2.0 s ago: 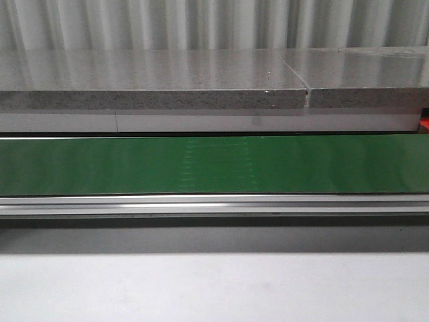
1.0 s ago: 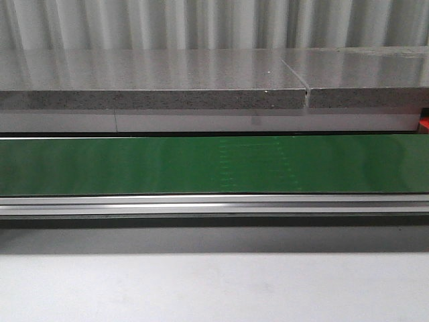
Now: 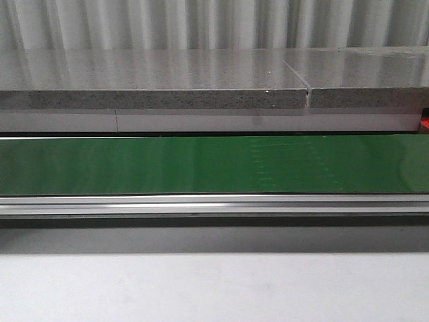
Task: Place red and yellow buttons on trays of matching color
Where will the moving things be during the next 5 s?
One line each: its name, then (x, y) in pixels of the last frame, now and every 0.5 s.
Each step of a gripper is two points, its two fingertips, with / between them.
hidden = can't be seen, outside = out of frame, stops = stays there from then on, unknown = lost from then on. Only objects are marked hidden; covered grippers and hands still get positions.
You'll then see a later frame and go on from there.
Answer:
red push button: hidden hidden hidden hidden (8, 148) (22, 142) (36, 142) (55, 142) (78, 142) (98, 142) (119, 142)

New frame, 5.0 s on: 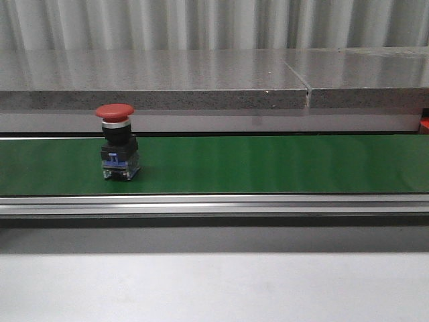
red push button: (119, 142) (139, 142) (158, 142) (178, 142) (200, 141) (218, 141) (237, 141) (262, 140) (294, 120) (320, 105) hidden
yellow push button: hidden hidden hidden (12, 139) (30, 138) (47, 138) (66, 138) (88, 138) (108, 137) (128, 137) (150, 137)
robot's right gripper: outside outside outside outside outside outside (314, 71)/(360, 67) (260, 115)/(300, 109) (273, 128)/(297, 123) (341, 75)/(371, 72) outside

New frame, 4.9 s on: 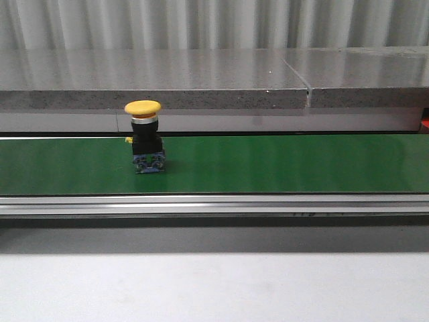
yellow push button: (146, 137) (164, 137) (183, 137) (203, 136) (220, 136) (240, 136) (260, 136) (280, 136) (297, 134) (313, 132) hidden
robot's right gripper: outside outside outside outside outside outside outside (407, 64)/outside (323, 112)/(365, 113) (308, 119)/(330, 119) (346, 68)/(371, 71)

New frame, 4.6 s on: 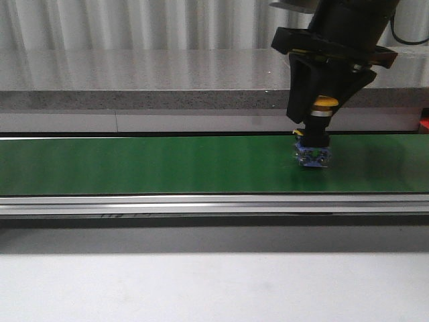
robot's right gripper: (308, 118)/(330, 118) (371, 62)/(398, 66) outside outside stops

